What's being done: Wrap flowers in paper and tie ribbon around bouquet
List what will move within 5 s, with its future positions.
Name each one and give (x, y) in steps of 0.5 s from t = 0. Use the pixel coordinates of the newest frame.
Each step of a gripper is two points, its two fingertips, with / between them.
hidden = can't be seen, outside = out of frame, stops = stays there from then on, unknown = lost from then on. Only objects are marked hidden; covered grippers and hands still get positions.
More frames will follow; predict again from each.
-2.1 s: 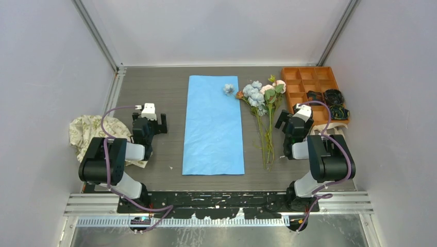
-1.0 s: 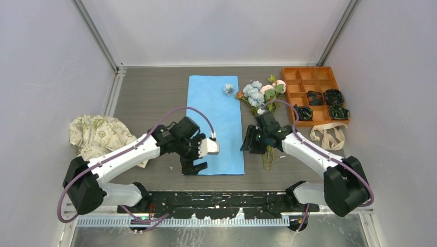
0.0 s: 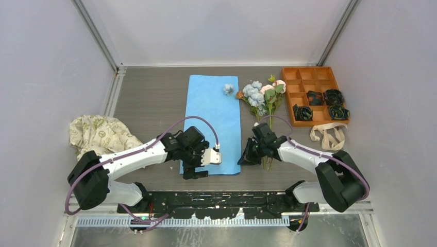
blue wrapping paper: (212, 126) (211, 125) (211, 125) (210, 124) (197, 122) (182, 114) (176, 110) (175, 111) (175, 111) (175, 111) (173, 105)
robot's left gripper: (198, 158)/(197, 178) (203, 146)/(204, 167) (206, 139)/(210, 159) (207, 139)/(208, 140) (166, 113)/(167, 113) (137, 113)/(137, 113) (117, 123)/(118, 123) (115, 129)/(115, 128) (115, 129)/(115, 128) (115, 128)/(116, 128) (112, 126)/(112, 126)
robot's right gripper: (238, 163)/(238, 163) (226, 151)/(226, 151) (215, 134)/(215, 134) (212, 129)/(212, 129) (224, 123)/(234, 124) (222, 129)/(235, 131) (218, 119)/(229, 123) (215, 127)/(225, 132) (207, 129)/(215, 135) (204, 142)/(209, 145) (204, 118)/(204, 118)

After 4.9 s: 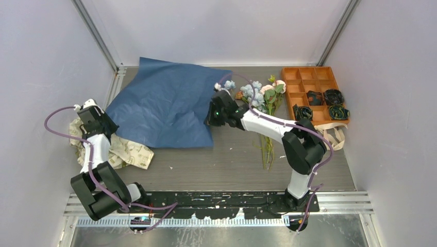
blue wrapping paper: (171, 106) (186, 97) (202, 113) stops
pale blue flower stem: (254, 113) (254, 113) (254, 113) (254, 113) (254, 113) (259, 108) (229, 94) (190, 79) (189, 87) (190, 97) (190, 98)
robot's left gripper: (113, 126)/(113, 126) (125, 122)/(125, 122) (139, 128)/(139, 128) (135, 128)/(144, 126) (128, 113)/(146, 111) (135, 115)/(153, 115) (137, 114)/(154, 115) (137, 115)/(154, 116) (138, 118)/(155, 120) stops
robot's right gripper: (205, 123)/(205, 123) (219, 117)/(219, 117) (231, 155)/(238, 154) (268, 128)/(271, 129) (256, 127)/(261, 128) (270, 119)/(270, 119) (278, 77)/(278, 77) (195, 96)/(195, 96) (213, 106)/(221, 104) (274, 121)/(279, 122) (267, 120)/(271, 120)

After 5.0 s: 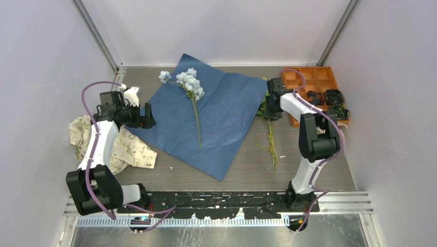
pink rose stem: (272, 115) (276, 111) (287, 57) (221, 69) (222, 79) (217, 82) (181, 83) (182, 97) (177, 101) stops
orange flower sprig: (265, 127) (266, 126) (269, 119) (243, 136) (236, 140) (241, 146) (243, 147) (243, 147) (243, 147) (243, 147) (242, 139)
robot's left gripper: (139, 121)/(155, 123) (139, 121)/(156, 123) (139, 121)/(156, 123) (182, 104)/(193, 115) (223, 117)/(226, 119) (220, 114)/(221, 114) (186, 116)/(186, 116) (186, 120)/(190, 119) (182, 111)/(194, 110) (218, 144)/(222, 158) (222, 155)/(223, 160)
robot's right gripper: (267, 120)/(270, 120) (277, 114)/(278, 114) (281, 72)/(281, 72) (221, 90)/(221, 90) (221, 96)/(221, 96) (252, 103)/(262, 106) (248, 128)/(257, 130) (244, 137)/(256, 141) (241, 139)/(254, 141) (254, 132)/(269, 135) (268, 129)/(283, 134)

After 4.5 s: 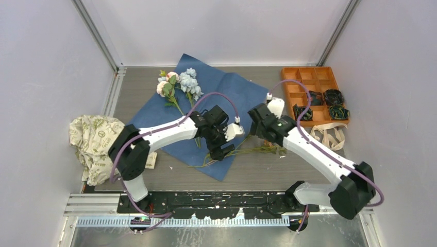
orange flower sprig: (243, 147) (242, 138) (240, 128) (206, 101) (198, 100) (200, 100) stops
robot's left gripper: (218, 145)/(222, 159) (223, 156)/(223, 158) (235, 136)/(235, 136) (198, 100)/(198, 100) (200, 108)/(205, 106) (187, 102)/(198, 98) (176, 116)/(183, 113) (182, 114)/(186, 112) (184, 113)/(190, 111) (172, 110)/(190, 108) (173, 111)/(187, 120)
robot's right gripper: (256, 131)/(271, 134) (268, 130)/(283, 134) (281, 116)/(297, 122) (293, 106)/(310, 113) (273, 112)/(290, 116) (249, 118)/(261, 119) (215, 114)/(225, 114) (211, 116)/(212, 116) (207, 121)/(211, 120) (217, 124)/(226, 117) (219, 168)/(220, 154)

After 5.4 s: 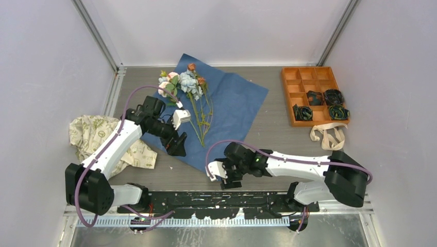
pale blue flower stem: (191, 98) (191, 98) (191, 98) (191, 98) (191, 98) (191, 98) (192, 98) (199, 101) stops
pink rose stem: (178, 101) (178, 101) (178, 101) (178, 101) (178, 101) (178, 101) (180, 101) (189, 104) stops
orange flower sprig: (202, 102) (202, 102) (202, 102) (202, 102) (202, 102) (202, 102) (203, 103) (211, 104) stops
robot's left gripper: (179, 140)/(186, 154) (179, 142)/(185, 156) (171, 131)/(183, 141) (169, 118)/(184, 124) (169, 116)/(183, 117) (175, 114)/(187, 114) (189, 116)/(193, 116) (194, 121)/(197, 121) (191, 120)/(203, 123) (201, 148)/(202, 165) (206, 163)/(200, 182)
robot's right gripper: (226, 185)/(222, 170) (223, 172)/(220, 161) (221, 165)/(221, 165) (227, 172)/(225, 162) (224, 165)/(221, 156) (222, 168)/(222, 168) (223, 176)/(223, 176) (217, 183)/(217, 183) (222, 169)/(223, 163) (234, 147)/(240, 148) (227, 154)/(234, 158)

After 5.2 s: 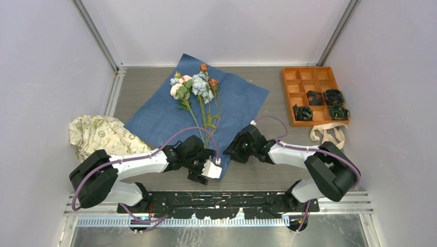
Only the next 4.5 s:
blue wrapping paper: (200, 116) (200, 116) (200, 115) (199, 114) (197, 112) (197, 111) (196, 111) (198, 112) (204, 118) (208, 122)
pale blue flower stem: (200, 101) (200, 101) (200, 101) (200, 101) (199, 100) (199, 99) (198, 99) (200, 100) (207, 106) (211, 111)
pink rose stem: (187, 104) (187, 104) (187, 104) (187, 104) (186, 103) (186, 102) (185, 101) (187, 102) (193, 109) (197, 113)
orange flower sprig: (211, 104) (211, 104) (211, 104) (211, 104) (212, 104) (212, 102) (211, 102) (214, 104) (220, 110) (225, 114)
robot's left gripper: (210, 158)/(204, 177) (209, 155)/(205, 173) (205, 151)/(202, 170) (205, 153)/(205, 154) (201, 138)/(201, 139) (201, 136)/(201, 136) (197, 136)/(197, 136) (185, 135)/(190, 148) (185, 153)/(186, 158) (187, 153)/(190, 161)
robot's right gripper: (224, 153)/(231, 158) (222, 156)/(224, 158) (219, 150)/(219, 150) (220, 146)/(223, 150) (228, 130)/(237, 130) (222, 139)/(230, 135) (223, 144)/(223, 144) (223, 148)/(223, 148) (226, 159)/(226, 159) (231, 161)/(231, 161)

